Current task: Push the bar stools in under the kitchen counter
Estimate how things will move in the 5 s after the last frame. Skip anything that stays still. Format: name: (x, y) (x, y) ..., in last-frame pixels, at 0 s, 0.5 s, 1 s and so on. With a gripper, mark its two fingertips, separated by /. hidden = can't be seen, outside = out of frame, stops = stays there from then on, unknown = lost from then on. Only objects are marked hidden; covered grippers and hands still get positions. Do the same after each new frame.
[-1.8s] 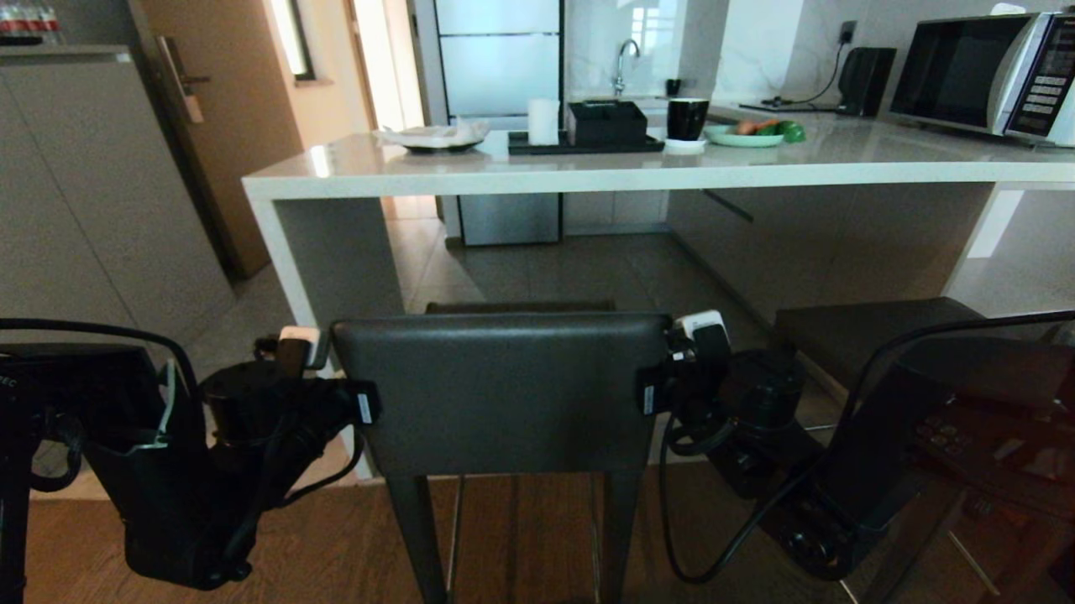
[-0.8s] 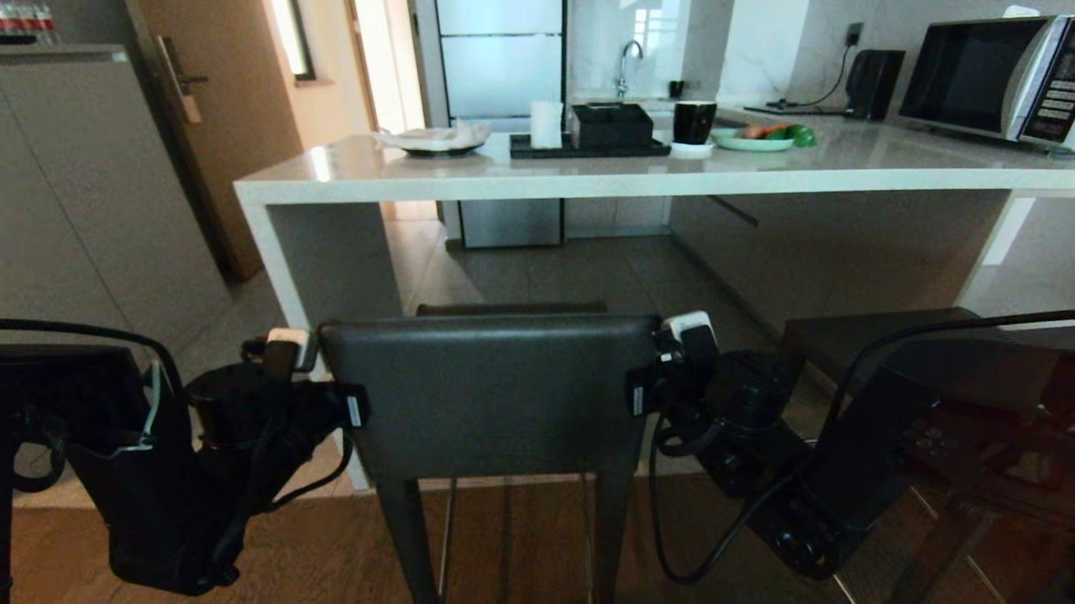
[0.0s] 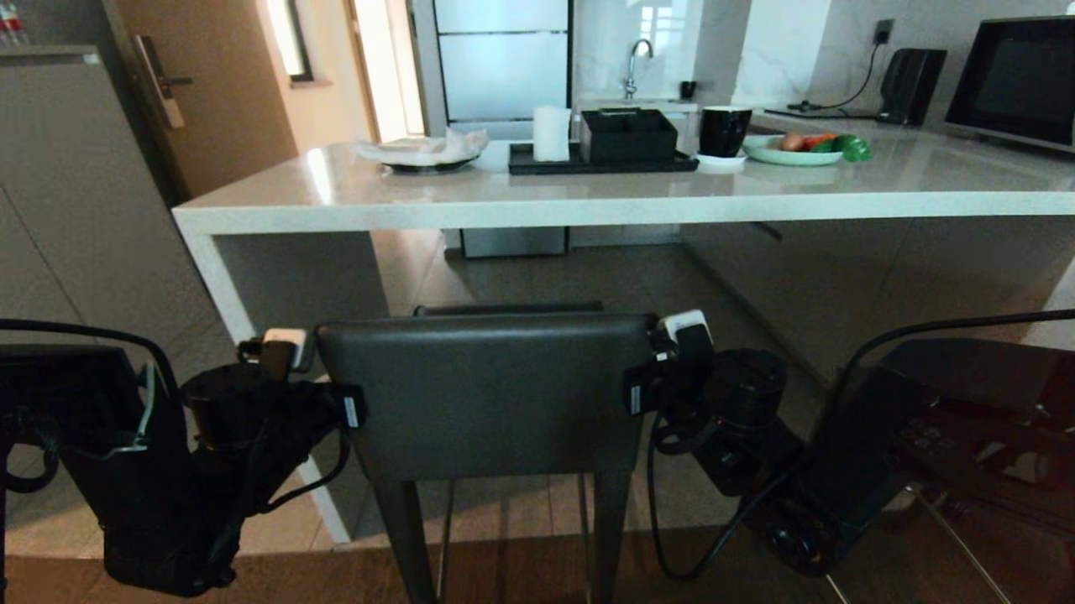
dark leather bar stool: (489, 431) (489, 430) (475, 430) (461, 431) (447, 431) (443, 430) stops
dark leather bar stool: (962, 482) (973, 497) (976, 502) (977, 506) stops
robot's left gripper: (378, 375)/(380, 375) (378, 373)/(381, 374) (373, 374)/(375, 374) (351, 372)/(354, 372) (334, 376)/(336, 376) (330, 382)/(332, 382) (326, 376)/(328, 376) (299, 376)/(302, 376) (240, 376)/(242, 376) (173, 403)/(176, 403) (69, 381)/(73, 381)
robot's right gripper: (611, 351)/(612, 351) (610, 351)/(611, 351) (606, 351)/(607, 351) (584, 349)/(585, 348) (563, 359)/(565, 358) (555, 358)/(556, 357) (565, 360)/(566, 360) (619, 339)/(620, 339) (678, 336)/(679, 335) (830, 409)/(832, 409) (1062, 377)/(1064, 377)

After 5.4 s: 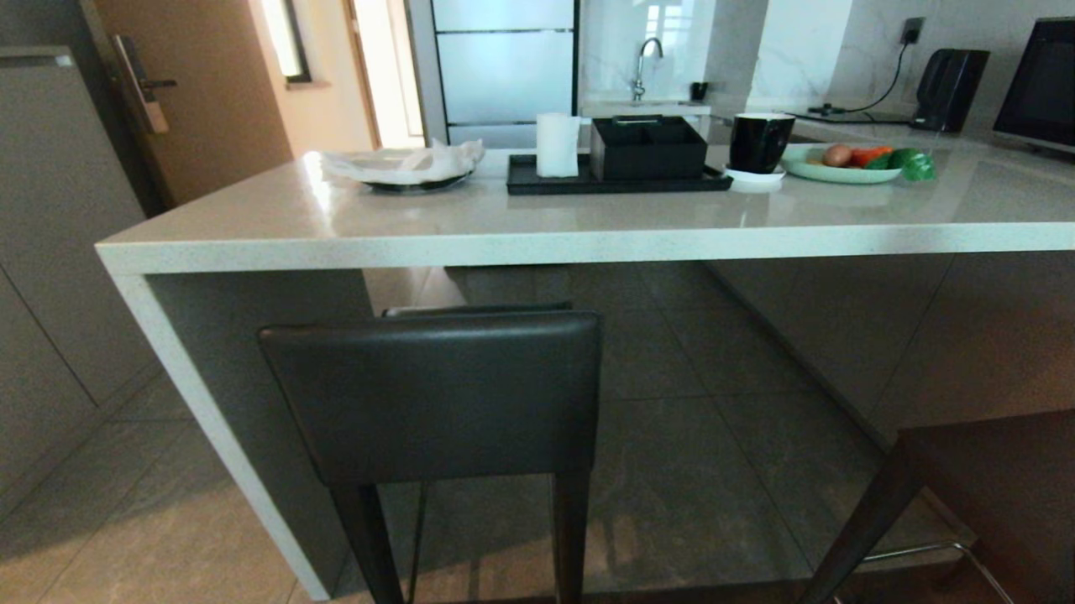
dark leather bar stool: (437, 430) (437, 430) (437, 430) (437, 430) (437, 430) (437, 430) (437, 430) (441, 423) (448, 414) (454, 394) (460, 372)
dark leather bar stool: (979, 510) (979, 510) (979, 510) (979, 510) (979, 510) (979, 510) (979, 510) (973, 502) (965, 491) (956, 476) (946, 461)

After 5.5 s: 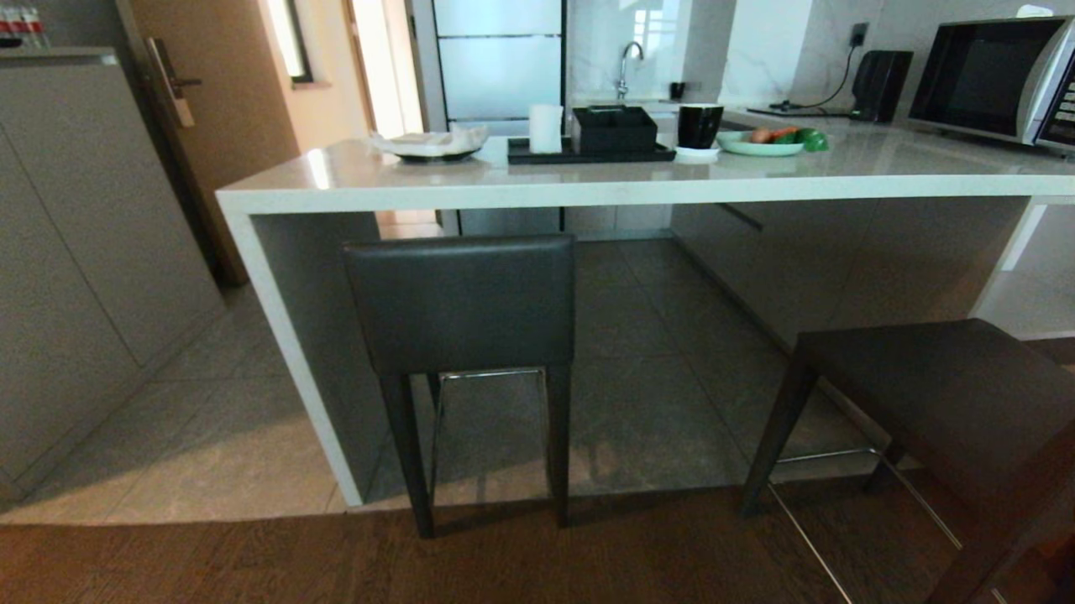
dark leather bar stool: (465, 352) (432, 352) (386, 352) (345, 350) (304, 349) (265, 347) (227, 347) (193, 347) (173, 347) stops
dark leather bar stool: (937, 446) (920, 448) (892, 455) (862, 458) (833, 462) (790, 466) (722, 468) (638, 469) (588, 470) stops
robot's left gripper: outside outside outside outside outside outside outside outside outside outside (105, 436)/(109, 436)
robot's right gripper: outside outside outside outside outside outside outside outside outside outside (1010, 397)/(1012, 397)

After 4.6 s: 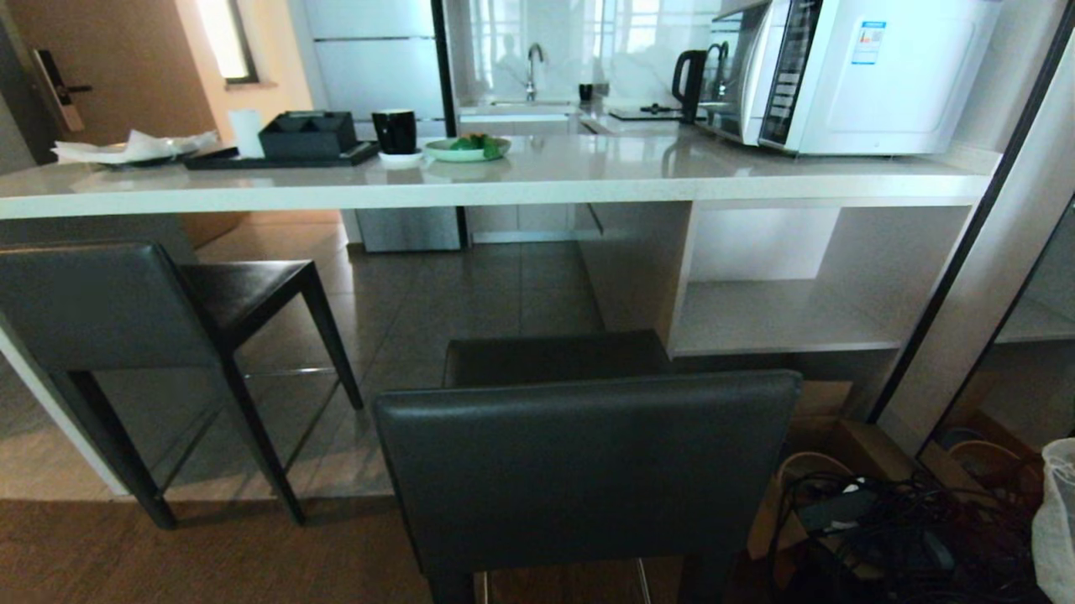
dark leather bar stool: (588, 470) (588, 470) (588, 470) (580, 468) (568, 466) (546, 457) (532, 442) (524, 438) (521, 441) (522, 438) (517, 429)
robot's left gripper: outside (149, 420)/(152, 420) (295, 416)/(298, 416) (374, 419)/(377, 420) (392, 417)/(395, 417) (388, 418)/(391, 418) (412, 384)/(415, 384) (412, 382)/(415, 382) (397, 408)/(399, 408) (407, 395)/(409, 395) (407, 381)/(409, 381)
robot's right gripper: outside (957, 377)/(959, 377) (818, 392)/(819, 391) (784, 403)/(786, 402) (746, 407)/(747, 406) (689, 399)/(691, 399) (654, 367)/(655, 366) (646, 373)/(647, 372) (634, 353)/(636, 352) (639, 360)/(640, 360) (631, 353)/(632, 352)

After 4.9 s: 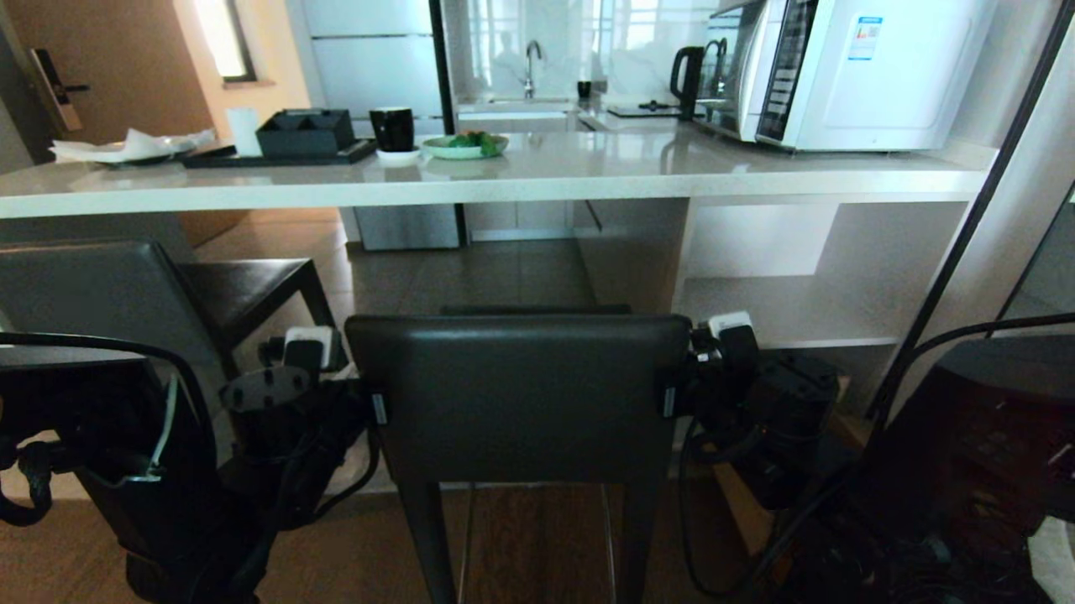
dark leather bar stool: (173, 347) (173, 347) (173, 347) (173, 347) (174, 347) (184, 349) (194, 350) (184, 367) (168, 394) (152, 421) (143, 438)
robot's left gripper: (408, 379)/(411, 379) (396, 382)/(399, 382) (393, 377)/(396, 377) (386, 370)/(388, 370) stops

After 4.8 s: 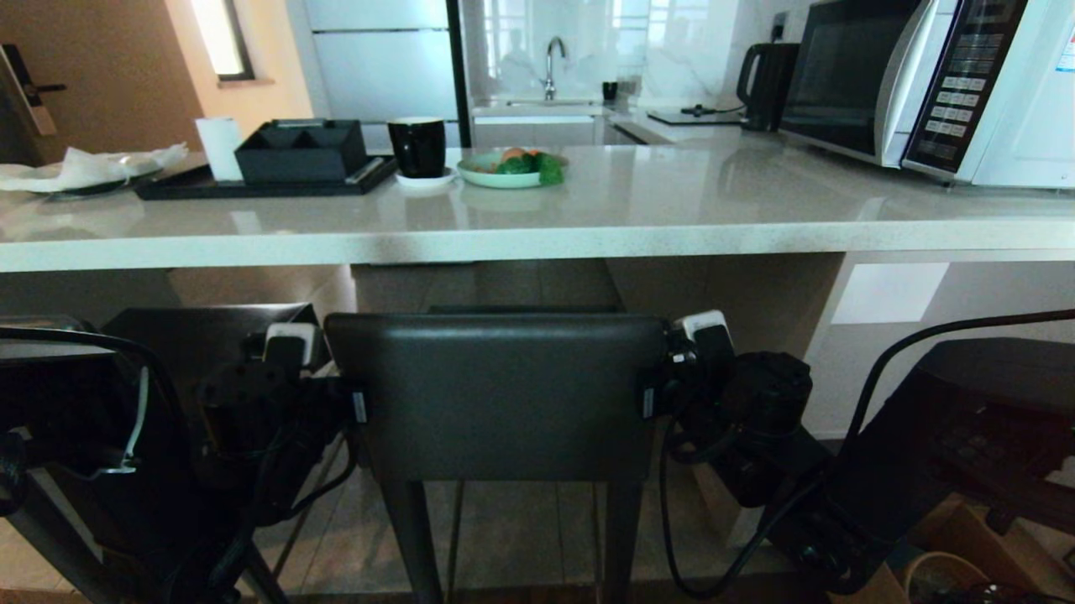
robot's left gripper: (386, 370)/(388, 370) (390, 362)/(393, 362) (395, 366)/(397, 366) (404, 365)/(407, 365) (365, 380)/(367, 380) (314, 382)/(317, 382) (224, 401)/(227, 401) (18, 391)/(23, 391) outside outside outside
robot's right gripper: (615, 354)/(617, 353) (626, 351)/(627, 350) (629, 346)/(630, 346) (638, 345)/(639, 345) (667, 339)/(669, 339) (719, 332)/(720, 332) (802, 399)/(803, 399) (976, 382)/(978, 382) outside outside outside

